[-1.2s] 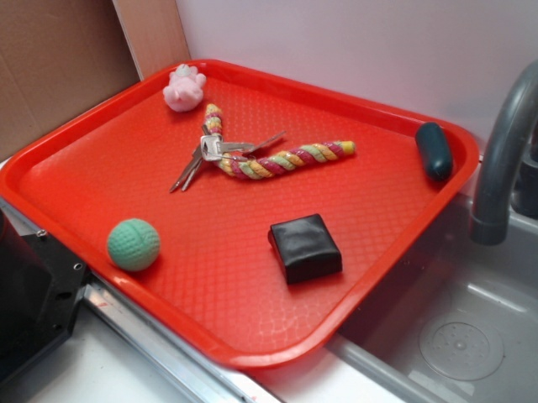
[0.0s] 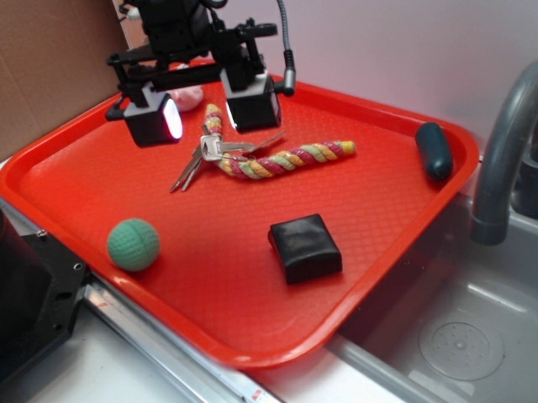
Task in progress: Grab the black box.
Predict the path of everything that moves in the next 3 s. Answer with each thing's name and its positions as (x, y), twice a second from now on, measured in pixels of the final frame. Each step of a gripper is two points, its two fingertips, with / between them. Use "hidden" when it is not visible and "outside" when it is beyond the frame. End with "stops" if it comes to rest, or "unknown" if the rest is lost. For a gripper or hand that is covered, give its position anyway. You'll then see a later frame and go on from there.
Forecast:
black box: (305, 249) (308, 249) (310, 250) (306, 253) (277, 265) (256, 270) (247, 271)
robot's right gripper: (186, 146)/(264, 133) (190, 146)/(268, 132) (287, 228)/(367, 214) (301, 253)/(384, 241) (238, 278)/(323, 271) (232, 297)/(319, 291) (215, 292)/(291, 292)

